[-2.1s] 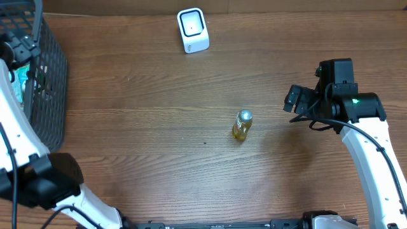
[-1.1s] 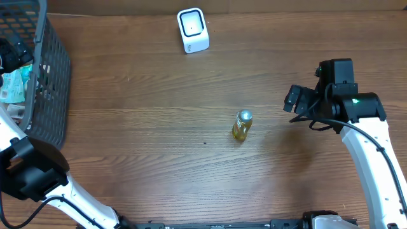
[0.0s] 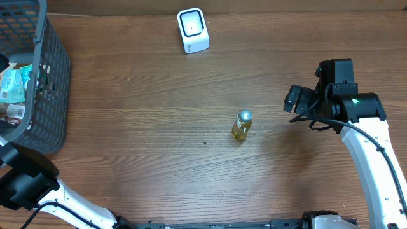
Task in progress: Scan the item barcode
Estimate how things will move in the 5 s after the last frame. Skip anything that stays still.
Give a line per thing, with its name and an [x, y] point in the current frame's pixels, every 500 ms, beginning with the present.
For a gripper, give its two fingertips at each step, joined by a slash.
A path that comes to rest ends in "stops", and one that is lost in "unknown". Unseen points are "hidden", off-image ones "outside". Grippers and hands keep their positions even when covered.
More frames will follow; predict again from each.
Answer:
green-lidded jar: hidden hidden hidden hidden hidden hidden hidden hidden hidden [35, 47] [113, 73]
robot's left gripper: outside/[7, 58] [6, 78]/[33, 59] [17, 87]/[43, 69] [27, 94]/[52, 77] [29, 92]/[50, 79] [28, 92]/[49, 79] [30, 92]/[49, 80] [31, 92]/[48, 82] outside/[7, 50] [4, 47]/[30, 34] [106, 76]/[132, 73]

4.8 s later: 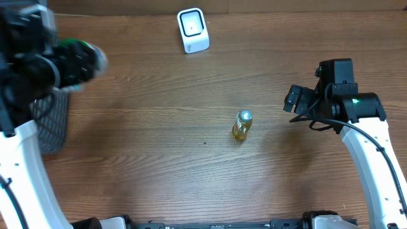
green-lidded jar: [86, 59] [154, 95] [201, 105] [212, 105] [216, 104] stops
robot's left gripper: [75, 66]/[101, 60] [148, 90]/[171, 92] [195, 96]/[216, 102] [205, 90]/[226, 95] [208, 97]/[227, 102] [209, 99]/[227, 105] [204, 101]/[231, 111] [190, 58]/[223, 65] [138, 46]/[175, 45] stops

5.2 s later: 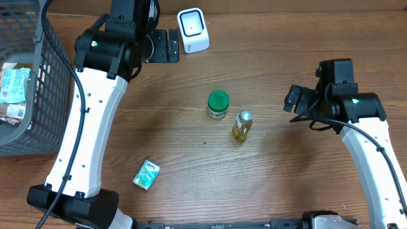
long turquoise wrapped packet: [14, 85] [14, 85] [14, 85] [14, 85] hidden [14, 85] [14, 85] [14, 85] [14, 85] [13, 90] [11, 96]
robot's left gripper: [137, 46]/[174, 45] [138, 34]/[176, 33] [149, 71]/[152, 71] [45, 43]/[85, 28] outside/[19, 26] outside/[7, 64] outside/[26, 84] outside/[28, 85] [0, 92]/[29, 86] [2, 96]/[21, 92] outside/[17, 103]

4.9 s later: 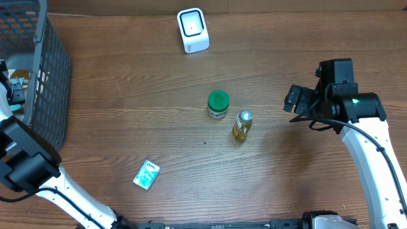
beige snack pouch: [11, 99] [11, 100] [11, 101] [11, 101] [11, 101] [11, 101] [11, 101] [11, 101] [7, 90] [3, 79] [3, 43]
robot's left gripper: outside/[17, 100] outside/[22, 107] outside/[31, 105] [7, 106]/[40, 101] [7, 102]/[39, 96] [11, 97]/[43, 92] [11, 101]/[43, 96] [18, 106]/[43, 102] [18, 107]/[35, 104] outside/[3, 76] outside

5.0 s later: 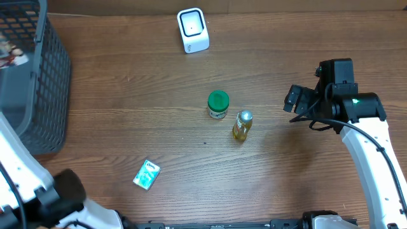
beige snack pouch: [4, 39] [91, 59] [166, 99] [182, 122] [179, 125] [177, 127] stops
long turquoise wrapped packet: hidden [84, 41] [166, 89] [186, 116] [182, 118] stops
robot's left gripper: outside [87, 57]/[109, 54] [164, 101]/[180, 101] [173, 118]/[188, 118] [172, 122]/[188, 121] [170, 122]/[191, 121] [164, 122]/[192, 121] [144, 117]/[178, 114] [137, 142]/[162, 146] [143, 165]/[168, 167] [140, 179]/[171, 178]

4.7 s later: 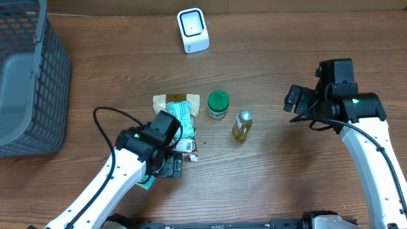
small teal tissue pack: [147, 174] hidden hidden hidden hidden hidden [145, 174] [145, 174] [145, 174] [145, 173] [141, 157]
robot's left gripper: [141, 169]/[174, 169] [140, 180]/[172, 179] [148, 189]/[178, 179] [147, 191]/[174, 173] [145, 188]/[170, 171] [138, 195]/[163, 178] [122, 164]/[143, 146] [127, 156]/[153, 154] [138, 164]/[158, 165] [140, 162]/[157, 163] [138, 153]/[150, 154]

